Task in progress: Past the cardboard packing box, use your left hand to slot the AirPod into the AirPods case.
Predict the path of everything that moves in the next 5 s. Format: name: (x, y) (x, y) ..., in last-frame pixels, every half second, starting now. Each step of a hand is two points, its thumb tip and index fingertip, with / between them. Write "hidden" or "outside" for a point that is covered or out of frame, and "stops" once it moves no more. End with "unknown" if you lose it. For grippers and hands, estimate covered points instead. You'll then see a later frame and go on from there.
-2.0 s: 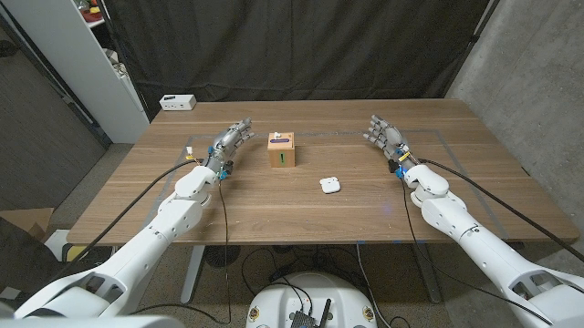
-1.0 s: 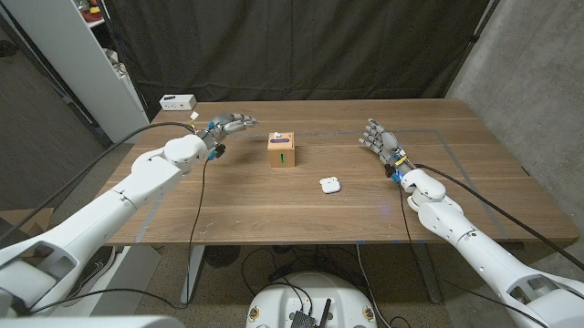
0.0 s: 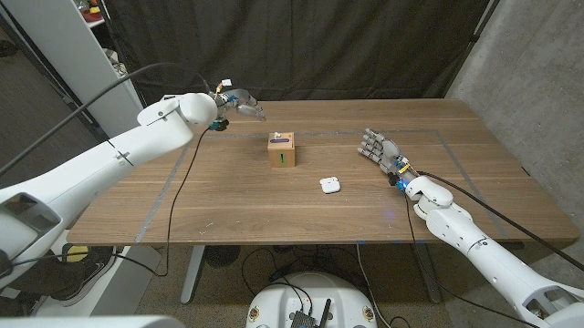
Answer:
left robot hand: (256, 115)/(265, 118) (260, 112)/(267, 115) (265, 117)/(271, 120) (271, 126)/(275, 125) (274, 133)/(276, 131) (276, 137)/(277, 134) (277, 138)/(279, 134) (280, 138)/(280, 134) (284, 140)/(285, 135) (295, 147)/(297, 143) (306, 156)/(307, 152)
right robot hand: (377, 136)/(367, 129) (373, 138)/(361, 132) (372, 142)/(361, 135) (375, 143)/(363, 137) (377, 144)/(365, 137) (379, 145)/(367, 137) (381, 145)/(369, 138) (383, 146)/(371, 139) (383, 147)/(371, 140) (385, 147)/(371, 140) (390, 149)/(377, 142)

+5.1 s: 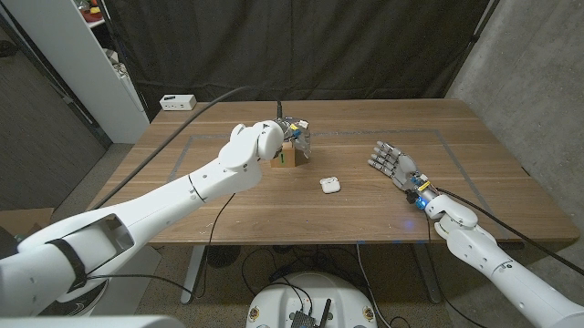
white AirPod earbud: hidden hidden (318, 168) (322, 170) (324, 173) (327, 178) (328, 180) stops
left robot hand: (308, 158)/(309, 154) (312, 166)/(315, 161) (317, 169)/(320, 165) (320, 172)/(323, 167) (323, 176)/(326, 171) (325, 180)/(329, 175) (326, 182)/(330, 177) stops
right robot hand: (391, 149)/(378, 142) (395, 151)/(381, 143) (398, 151)/(385, 143) (401, 152)/(387, 143) (404, 153)/(391, 143) (408, 153)/(394, 144) (410, 154)/(397, 145) stops

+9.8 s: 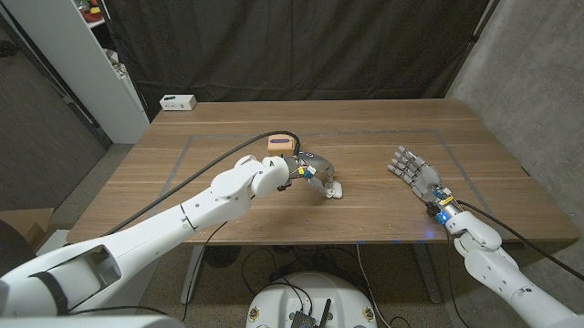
left robot hand: (325, 193)/(330, 187) (326, 194)/(331, 188) (326, 194)/(332, 189) (329, 194)/(334, 188) (331, 194)/(335, 186) (331, 193)/(337, 180) (331, 192)/(340, 175) (329, 191)/(343, 174) (325, 193)/(343, 180) (326, 194)/(343, 185) (328, 194)/(344, 187)

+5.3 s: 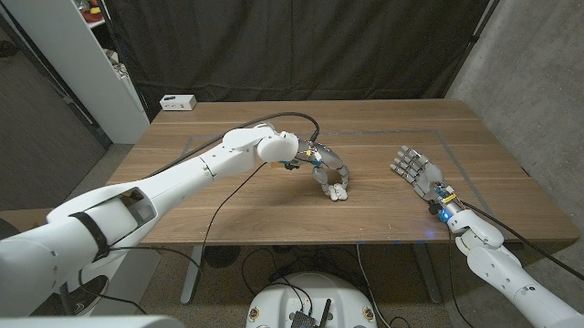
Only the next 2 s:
left robot hand: (328, 193)/(344, 188) (327, 195)/(345, 190) (326, 190)/(342, 184) (325, 185)/(340, 179) (324, 180)/(338, 173)

